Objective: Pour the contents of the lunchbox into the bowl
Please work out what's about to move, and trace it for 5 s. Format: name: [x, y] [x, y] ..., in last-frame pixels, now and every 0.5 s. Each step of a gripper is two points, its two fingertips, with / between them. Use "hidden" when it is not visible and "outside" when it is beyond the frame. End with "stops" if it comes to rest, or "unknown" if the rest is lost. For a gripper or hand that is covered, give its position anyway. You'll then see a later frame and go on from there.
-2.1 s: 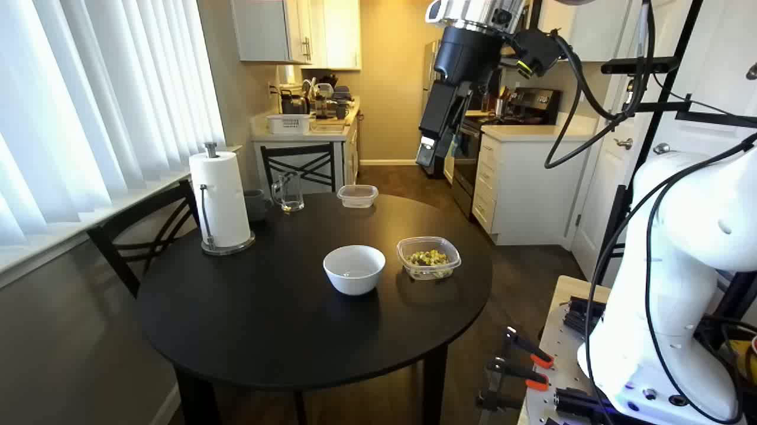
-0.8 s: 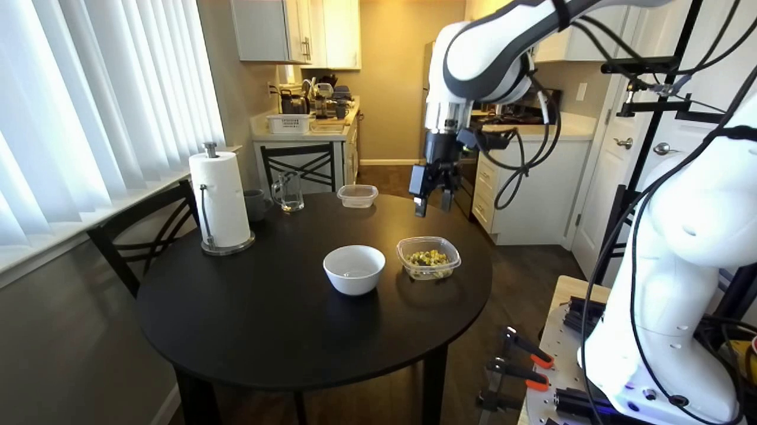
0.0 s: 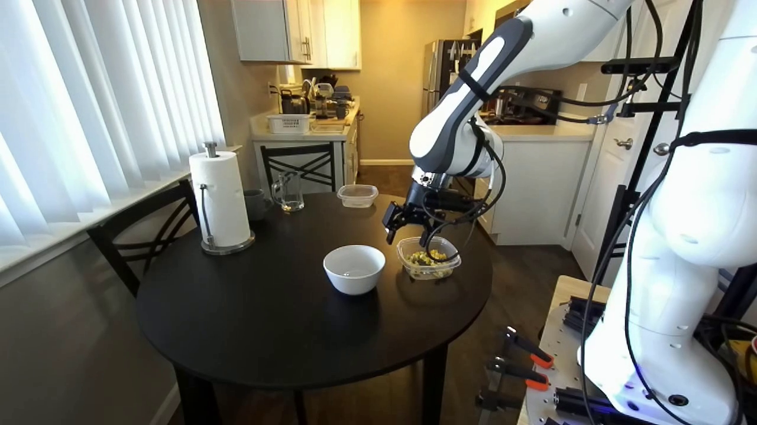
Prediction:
clear plastic lunchbox: [428, 257] [428, 257] [428, 257] [428, 257] [429, 257] [432, 256] [435, 255] [437, 254] [425, 243] [409, 229] [376, 221]
yellow food pieces: [428, 260] [428, 260] [428, 260] [428, 260] [428, 260] [431, 259] [433, 258] [435, 258] [424, 252] [408, 243] [374, 234]
gripper: [420, 246]/[390, 243] [421, 244]/[390, 241] [420, 239]/[390, 234] [415, 248]/[386, 243] [408, 249]/[388, 246] [404, 248]/[398, 247] [405, 247]/[401, 247] [413, 237]/[408, 237] [413, 214]/[408, 213] [391, 199]/[385, 197] [363, 187]/[357, 184]

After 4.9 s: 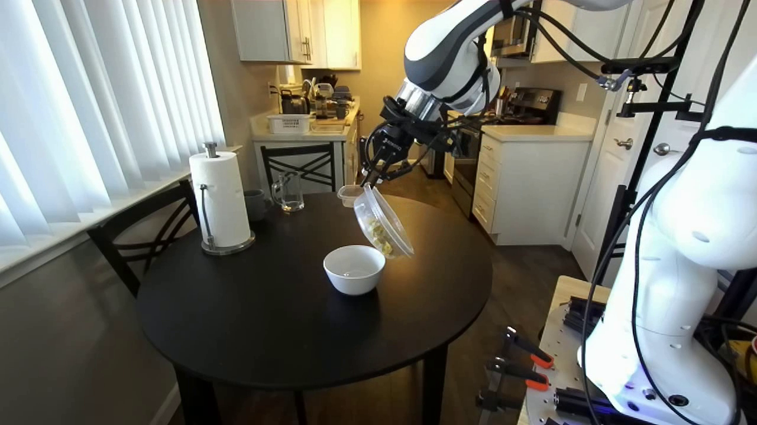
clear plastic lunchbox: [382, 223] [360, 216] [342, 216] [322, 216] [320, 214] [326, 215] [327, 214] [328, 218] [333, 220] [332, 218] [328, 212]
yellow food pieces: [380, 236] [357, 229] [338, 230] [320, 233] [331, 238] [343, 252] [346, 253] [348, 257] [350, 259] stops
gripper: [369, 190]/[363, 187] [354, 181]/[350, 177] [337, 183]/[333, 179] [319, 182]/[315, 178] [322, 183]/[319, 178] [329, 184]/[326, 179] [330, 181]/[328, 177] [330, 187]/[328, 183] [339, 190]/[336, 185] [341, 187]/[339, 182] [335, 180]/[333, 175]

